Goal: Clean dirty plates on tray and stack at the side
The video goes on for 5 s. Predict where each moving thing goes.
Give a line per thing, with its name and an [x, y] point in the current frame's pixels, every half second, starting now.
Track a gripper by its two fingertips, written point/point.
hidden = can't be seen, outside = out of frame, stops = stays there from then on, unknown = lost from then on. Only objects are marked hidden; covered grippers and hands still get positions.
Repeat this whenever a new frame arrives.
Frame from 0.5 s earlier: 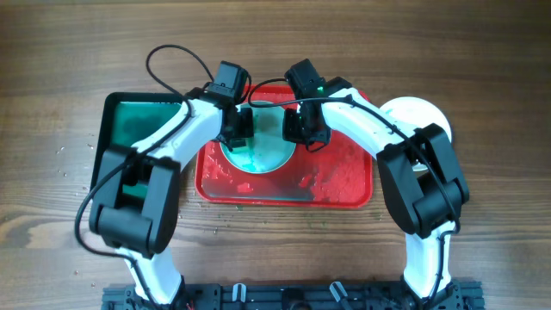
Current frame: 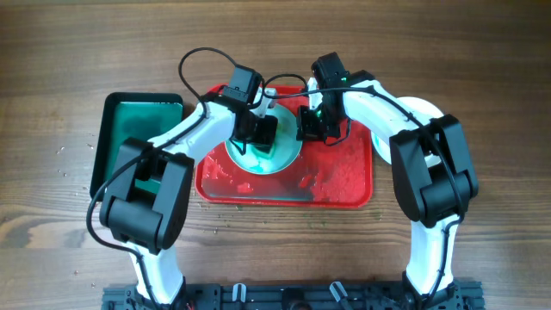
light teal plate: [263, 139] [261, 139] [259, 139] [258, 140] [257, 142] [263, 136] [285, 114] [310, 94] [306, 115] [362, 106] [406, 126]
green sponge: [265, 141] [258, 140] [250, 139] [251, 136] [261, 136] [234, 117] [214, 76] [217, 78] [219, 79] [215, 81] [211, 82]
robot's left gripper: [272, 137]/[272, 137] [246, 125]/[246, 125] [265, 147]/[265, 147] [249, 132]/[249, 132] [249, 116]/[249, 116] [261, 150]/[261, 150] [206, 75]/[206, 75] [217, 76]/[217, 76] [216, 74]/[216, 74] [211, 76]/[211, 76] [208, 76]/[209, 75]
robot's right gripper: [298, 138]/[298, 138] [293, 140]/[293, 140] [293, 137]/[294, 137] [293, 138]/[293, 139] [292, 138]/[292, 138] [291, 140]/[291, 140] [350, 99]/[351, 99] [353, 96]/[354, 96] [335, 104]/[335, 103] [395, 103]/[396, 103] [445, 153]/[445, 153]

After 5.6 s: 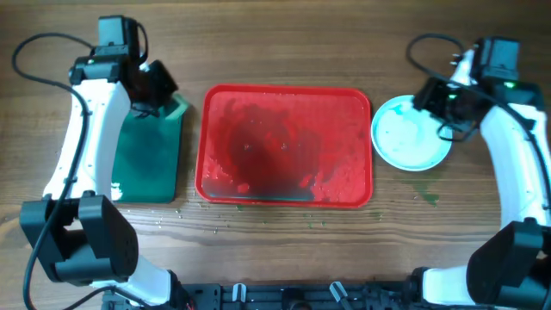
green sponge: [171, 102] [161, 119] [150, 136] [141, 149] stops
robot's left gripper: [166, 97]/[166, 97] [143, 145]/[147, 142] [111, 140]/[145, 113] [113, 140]/[147, 113] [114, 140]/[147, 113] [114, 139]/[147, 112] [114, 139]/[147, 112] [114, 139]/[148, 112] [116, 114]/[160, 87] [119, 150]/[165, 141] [139, 167]/[183, 161]
robot's right gripper: [408, 100]/[431, 112] [362, 103]/[391, 110] [364, 106]/[392, 112] [398, 117]/[447, 122] [425, 99]/[484, 100] [377, 163]/[422, 152] stops

